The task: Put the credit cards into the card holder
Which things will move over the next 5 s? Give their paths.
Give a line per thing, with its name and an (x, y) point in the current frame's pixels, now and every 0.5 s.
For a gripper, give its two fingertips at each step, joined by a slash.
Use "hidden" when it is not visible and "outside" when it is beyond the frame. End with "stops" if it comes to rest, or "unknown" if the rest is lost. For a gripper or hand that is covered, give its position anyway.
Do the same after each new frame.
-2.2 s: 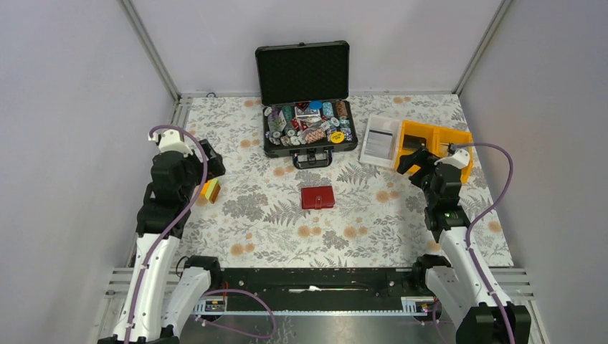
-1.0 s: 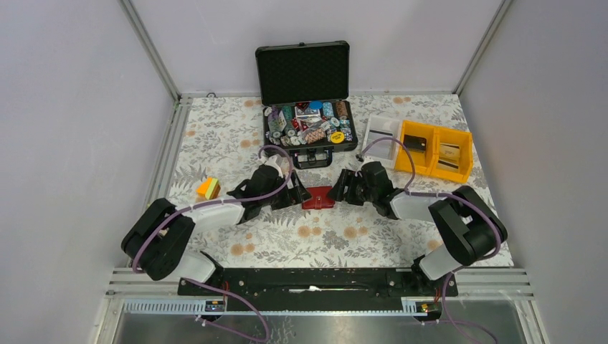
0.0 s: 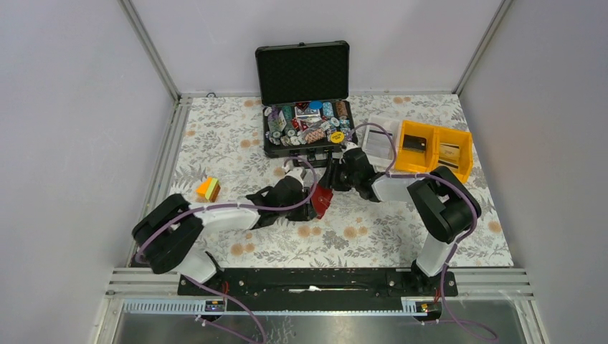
red card holder: (321, 201) (317, 201) (319, 201) (320, 201) (321, 198) (319, 191) (317, 186) (315, 183) (316, 182) (315, 184) (315, 192)
robot's left gripper: (308, 213)/(316, 213) (294, 196)/(314, 195) (301, 202)/(317, 199) (307, 205)/(316, 203) (311, 205)/(312, 205) (304, 183)/(304, 183) (302, 189)/(303, 189) (303, 189)/(304, 190) (302, 187)/(307, 190) (296, 183)/(307, 192) (308, 187)/(310, 191)
robot's right gripper: (319, 183)/(329, 184) (327, 191)/(342, 191) (326, 198)/(339, 199) (323, 204)/(332, 206) (324, 203)/(337, 205) (337, 173)/(352, 175) (330, 170)/(338, 167) (327, 170)/(334, 168) (324, 172)/(324, 172) (322, 172)/(322, 172) (322, 182)/(322, 182)

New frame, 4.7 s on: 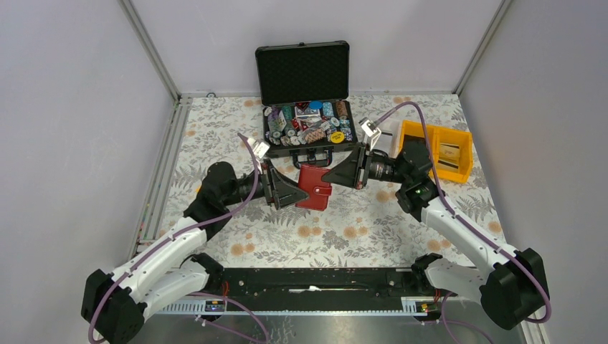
red card holder: (313, 187) (315, 196) (301, 182) (300, 191) (302, 199) (303, 203) (302, 204) (301, 203) (298, 201) stops
robot's left gripper: (304, 187)/(309, 193) (311, 193)/(311, 193) (295, 170)/(296, 170) (298, 191)/(298, 191) (300, 196)/(301, 196) (301, 200)/(301, 200) (302, 200)/(302, 201) (301, 200)/(301, 201) (299, 197)/(299, 197) stops
robot's right gripper: (322, 177)/(322, 177) (322, 185)/(322, 183) (327, 175)/(340, 168) (310, 195)/(315, 185) (313, 203)/(316, 194) (314, 210)/(314, 203) (311, 214)/(311, 209) (308, 210)/(308, 210) (305, 206)/(305, 206) stops

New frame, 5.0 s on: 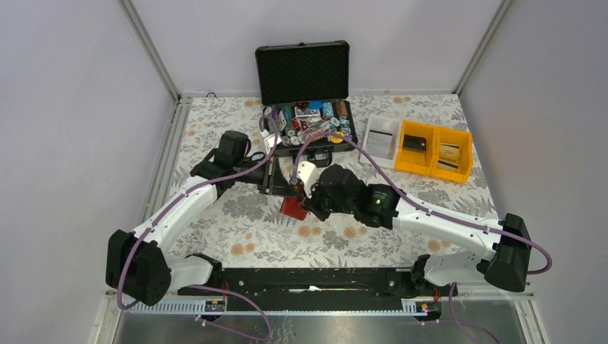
red card holder: (296, 200) (286, 184) (284, 181) (288, 181) (291, 182) (293, 183) (304, 208) (309, 217) (313, 218) (313, 218) hidden
robot's left gripper: (296, 194)/(297, 194) (284, 181)/(285, 182) (282, 179)/(283, 179) (286, 179)/(286, 179) (288, 179)/(288, 179) (290, 180)/(291, 181) (300, 205)/(301, 205) (287, 213)/(305, 213) (298, 212)/(321, 218) (300, 218)/(324, 226) (302, 219)/(327, 227)
robot's right gripper: (303, 206)/(303, 206) (302, 187)/(321, 173) (280, 187)/(292, 182) (311, 183)/(321, 182) (311, 186)/(319, 184) (310, 189)/(314, 188) (321, 208)/(321, 208) (326, 219)/(326, 219) (329, 222)/(329, 222) stops

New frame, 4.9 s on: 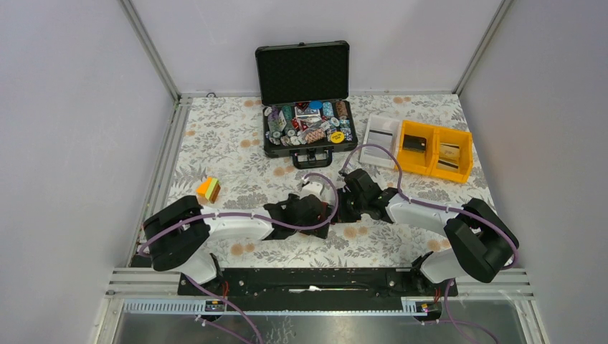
robot's left gripper: (302, 219)/(327, 227) (297, 218)/(323, 227) (295, 216)/(319, 224) (295, 211)/(313, 218) (294, 204)/(311, 209) (296, 196)/(307, 199) (300, 200)/(301, 200) (297, 208)/(298, 208) stops
robot's right gripper: (331, 221)/(331, 221) (331, 221)/(331, 221) (331, 221)/(331, 221) (331, 222)/(331, 222) (332, 223)/(332, 223) (333, 222)/(333, 222) (333, 218)/(338, 218) (322, 197)/(330, 198) (321, 196)/(331, 197) (322, 199)/(328, 199) (322, 200)/(327, 201)

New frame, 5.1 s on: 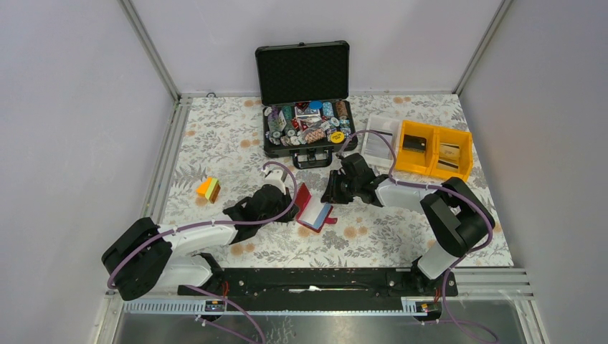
red card holder: (313, 208) (313, 208) (313, 210) (313, 209) (312, 209) (311, 208) (310, 208) (308, 208) (307, 209) (306, 210) (300, 212)
robot's left gripper: (297, 208)/(298, 208) (297, 209)/(298, 209) (298, 209)/(299, 209) (289, 206)/(304, 209) (291, 201)/(315, 207) (297, 206)/(302, 207) (291, 210)/(296, 210) (281, 204)/(297, 205) (289, 193)/(298, 195) (291, 197)/(292, 197) (279, 202)/(280, 202)
robot's right gripper: (322, 200)/(325, 200) (321, 199)/(322, 199) (318, 195)/(319, 195) (315, 190)/(315, 190) (310, 186)/(310, 186) (311, 188)/(311, 188) (319, 186)/(330, 186) (345, 180)/(359, 181) (356, 176)/(366, 178) (369, 167)/(378, 171) (394, 150)/(405, 160)

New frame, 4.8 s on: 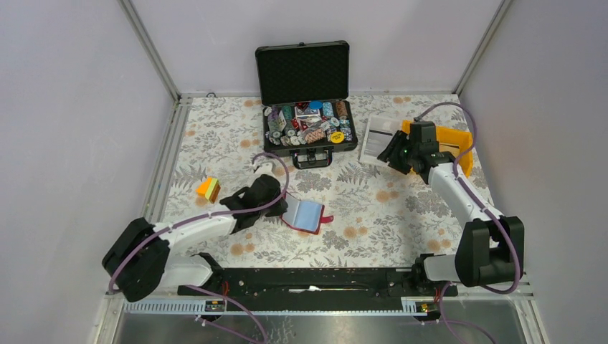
red card holder: (302, 214) (298, 211) (294, 208) (292, 207) (292, 206) (291, 205) (290, 204) (289, 205) (290, 206) (291, 207) (294, 210)
robot's left gripper: (285, 204)/(286, 204) (276, 202)/(277, 202) (276, 202)/(277, 201) (276, 201)/(277, 201) (275, 201)/(276, 200) (275, 199)/(276, 199) (275, 199)/(276, 198) (274, 199)/(274, 199) (273, 199)/(274, 199) (275, 201)/(276, 200) (278, 204)/(279, 203)
robot's right gripper: (379, 157)/(389, 163) (415, 142)/(424, 155) (420, 142)/(423, 152) (413, 136)/(416, 149) (413, 143)/(415, 156) (413, 142)/(415, 152) (414, 145)/(415, 150) (415, 149)/(415, 151) (419, 148)/(419, 149) (424, 146)/(424, 146) (434, 135)/(434, 135)

